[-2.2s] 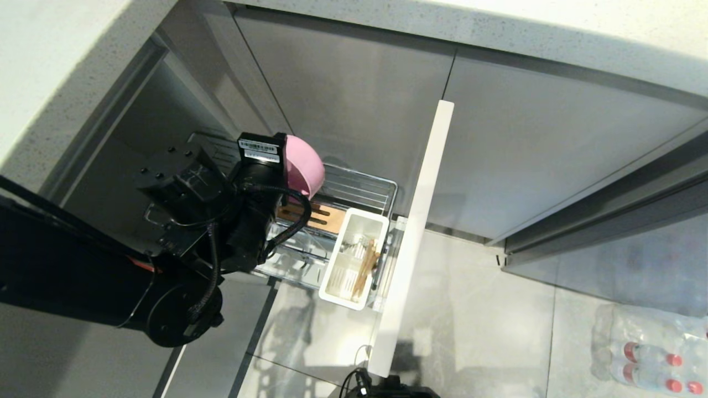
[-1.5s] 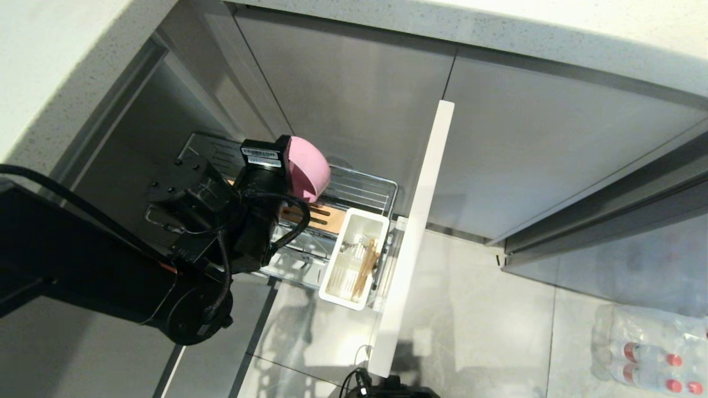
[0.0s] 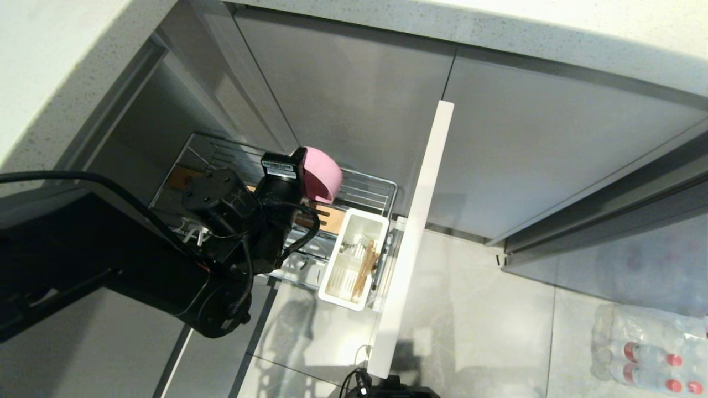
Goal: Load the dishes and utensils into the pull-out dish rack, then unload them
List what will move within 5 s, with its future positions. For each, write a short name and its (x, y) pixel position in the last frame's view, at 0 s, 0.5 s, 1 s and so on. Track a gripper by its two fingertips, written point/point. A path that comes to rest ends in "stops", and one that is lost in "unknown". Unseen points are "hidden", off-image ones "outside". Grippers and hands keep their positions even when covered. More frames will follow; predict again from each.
robot's left gripper: (305, 152)/(305, 151) (307, 156)/(306, 148) (306, 164)/(302, 131) (303, 171)/(300, 126) (300, 164)/(296, 107) (294, 175)/(294, 116) (287, 137)/(292, 100) (285, 93)/(286, 91) (242, 31)/(244, 30) outside outside

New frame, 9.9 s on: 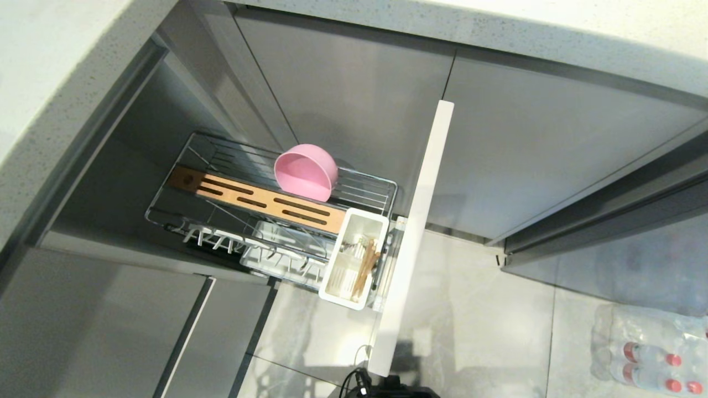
wooden chopstick: hidden hidden hidden hidden (61, 32) (111, 110) (161, 187) (212, 262) (269, 291) (304, 299) (326, 295)
wooden chopstick: hidden hidden hidden hidden (61, 46) (109, 121) (157, 196) (206, 267) (263, 294) (300, 302) (321, 298)
robot's left gripper: outside outside outside outside (59, 81)/(52, 62) (198, 171)/(201, 160) (248, 220)/(253, 212) (280, 263)/(288, 258) (304, 295)/(312, 292) (327, 306)/(335, 304) (341, 297)/(348, 295)

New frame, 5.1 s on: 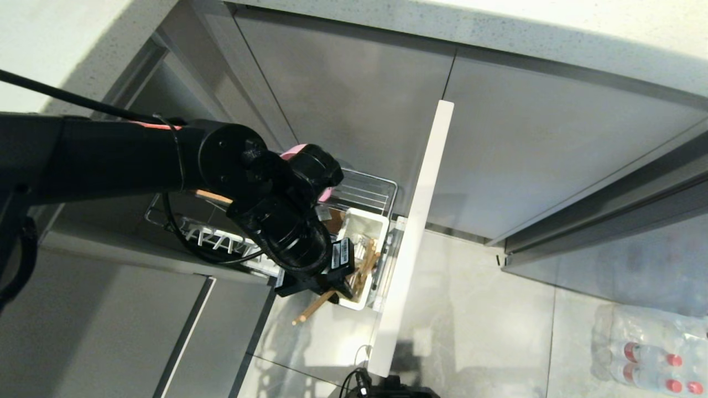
wooden chopstick: (329, 294) (334, 297) (346, 296) (352, 295) stops
wooden chopstick: (324, 297) (330, 299) (335, 293) stops
robot's left gripper: (342, 297)/(349, 295) (346, 301)/(353, 299) (337, 304)/(361, 297) (323, 300)/(368, 285) (301, 279)/(357, 262) (284, 254)/(327, 243) (290, 221)/(292, 220) (173, 113)/(174, 112) outside stops

